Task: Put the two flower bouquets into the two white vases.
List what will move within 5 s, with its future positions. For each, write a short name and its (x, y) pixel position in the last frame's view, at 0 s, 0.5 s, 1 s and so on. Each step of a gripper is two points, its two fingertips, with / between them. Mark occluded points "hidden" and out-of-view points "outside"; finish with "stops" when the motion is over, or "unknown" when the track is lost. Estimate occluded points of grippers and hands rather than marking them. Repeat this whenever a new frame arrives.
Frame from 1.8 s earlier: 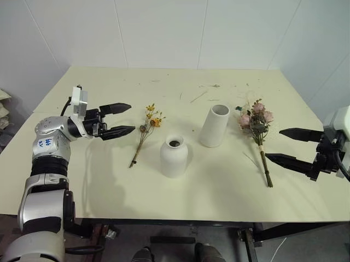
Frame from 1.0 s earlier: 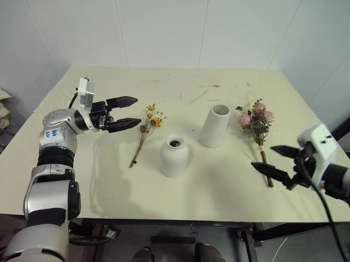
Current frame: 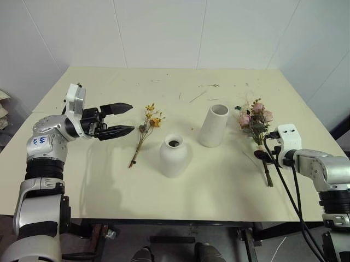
pink rose bouquet: (258, 131) (262, 128) (289, 46) (249, 24) (226, 27) (222, 20) (219, 8) (213, 29) (212, 51) (211, 70) (216, 70)
left gripper: (133, 107)/(135, 128) (133, 105)/(135, 126) (135, 92)/(137, 114) (136, 93)/(139, 115) (136, 96)/(138, 119) (136, 97)/(138, 119) (137, 98)/(139, 120) (137, 98)/(140, 120) (139, 99)/(141, 121) (140, 100)/(142, 123) (140, 99)/(150, 112)
right gripper: (259, 152)/(254, 153) (266, 146)/(263, 147) (286, 78)/(283, 79) (242, 52)/(238, 52) (221, 56)/(217, 56) (218, 49)/(214, 49) (214, 35)/(209, 35) (210, 60)/(206, 60) (215, 68)/(200, 73) (221, 74)/(196, 85) (231, 112)/(216, 133)

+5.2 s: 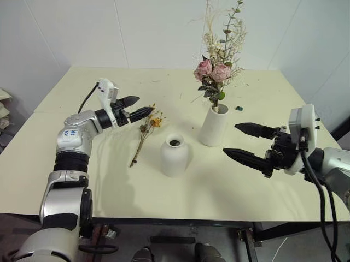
yellow flower bouquet: (146, 131) (146, 131) (146, 131) (147, 131) (155, 129) (165, 57) (151, 21) (182, 57) (179, 71) (182, 95) (189, 128)
left gripper: (140, 98)/(154, 108) (144, 120)/(151, 120) (143, 141)/(148, 141) (147, 148)/(151, 148) (144, 142)/(146, 142) (160, 88)/(162, 90) (161, 60)/(163, 62) (184, 101)/(186, 103) (181, 111)/(183, 113) (183, 117)/(185, 122) (184, 122)/(186, 133)
right gripper: (234, 126)/(223, 150) (246, 134)/(239, 160) (245, 131)/(240, 156) (248, 136)/(242, 160) (253, 136)/(246, 159) (258, 140)/(252, 162) (258, 138)/(250, 159) (256, 140)/(248, 163) stops

